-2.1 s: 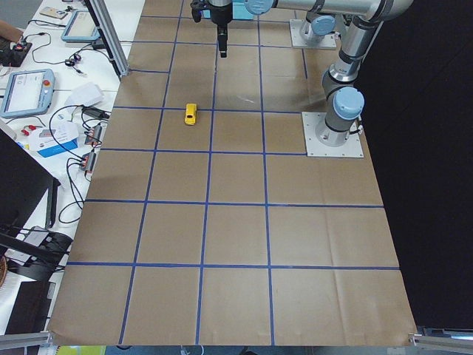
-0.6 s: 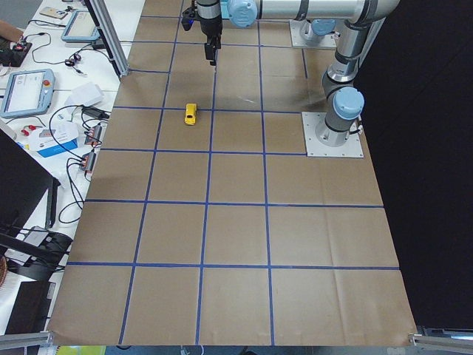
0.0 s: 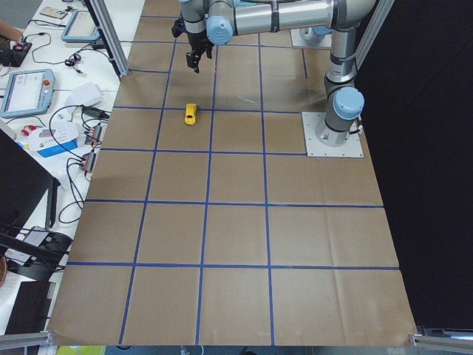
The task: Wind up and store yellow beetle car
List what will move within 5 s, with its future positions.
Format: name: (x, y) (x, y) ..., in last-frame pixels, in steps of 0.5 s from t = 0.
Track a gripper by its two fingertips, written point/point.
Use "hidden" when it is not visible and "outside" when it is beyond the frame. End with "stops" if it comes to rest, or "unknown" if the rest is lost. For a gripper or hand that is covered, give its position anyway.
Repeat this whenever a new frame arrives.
robot's left gripper: (198, 73)/(209, 59) (188, 81)/(205, 72) (178, 85)/(197, 84) (179, 97)/(197, 98) (182, 107)/(199, 107) (183, 107)/(200, 106) (183, 107)/(199, 107) (182, 109)/(198, 109) (184, 110)/(197, 109) (186, 111)/(193, 111) (185, 108)/(193, 107)

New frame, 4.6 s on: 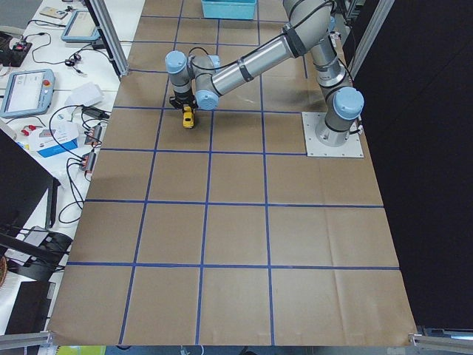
yellow toy beetle car: (188, 117) (192, 113) (196, 109) (197, 109) (197, 110) (196, 111) (196, 113) (196, 114) (195, 117) (195, 119) (194, 122)
robot's left gripper: (185, 113)/(193, 112) (186, 105)/(193, 105) (193, 104)/(201, 104) (194, 105)/(202, 104) (194, 106)/(201, 105) (193, 106)/(201, 106) (193, 108)/(201, 108) (193, 110)/(200, 109) (193, 112)/(200, 112) (192, 115)/(200, 115) (191, 118)/(199, 117)

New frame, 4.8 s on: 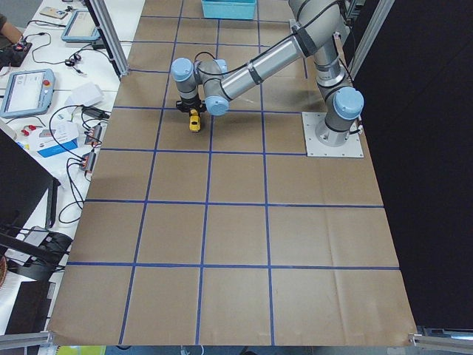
yellow toy beetle car: (194, 121) (194, 123) (194, 126) (194, 128) (193, 131) (193, 134) (193, 137) (193, 138) (193, 136) (194, 131) (195, 111)
robot's left gripper: (192, 116)/(199, 115) (191, 120)/(199, 120) (191, 121)/(199, 120) (191, 123)/(199, 123) (190, 127)/(198, 127) (190, 131)/(198, 131) (190, 131)/(198, 131) (190, 133)/(198, 133) (190, 134)/(198, 134) (185, 133)/(201, 133) (182, 128)/(202, 127)

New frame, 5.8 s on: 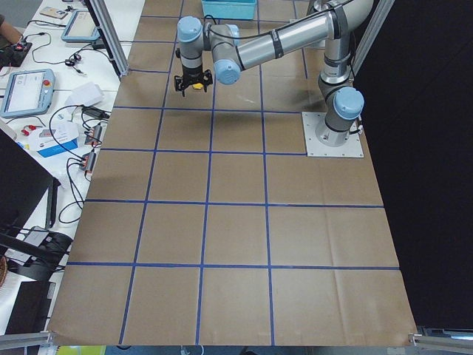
yellow toy beetle car: (197, 81) (199, 56) (200, 39) (200, 27) stops
robot's left gripper: (185, 94)/(205, 90) (196, 54)/(216, 48) (211, 42)/(228, 34) (223, 44)/(232, 33) (229, 43)/(233, 28) (227, 44)/(230, 29) (224, 53)/(224, 38) stops
robot's right gripper: outside outside outside outside outside outside (210, 6)/(195, 6) (207, 17)/(193, 17) (206, 21)/(192, 21) (208, 25)/(196, 25) (203, 23)/(196, 23)

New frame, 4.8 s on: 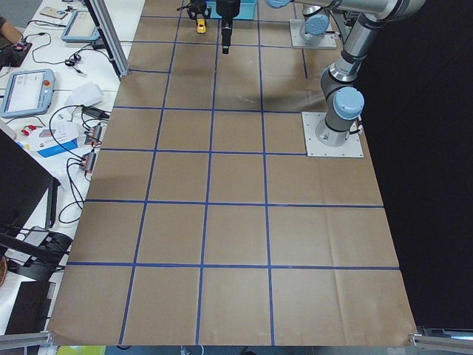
robot's right gripper: (206, 25)/(197, 25) (199, 14)/(191, 13) outside outside outside (228, 1)/outside (227, 4)/(228, 1) (226, 2)/outside outside outside outside

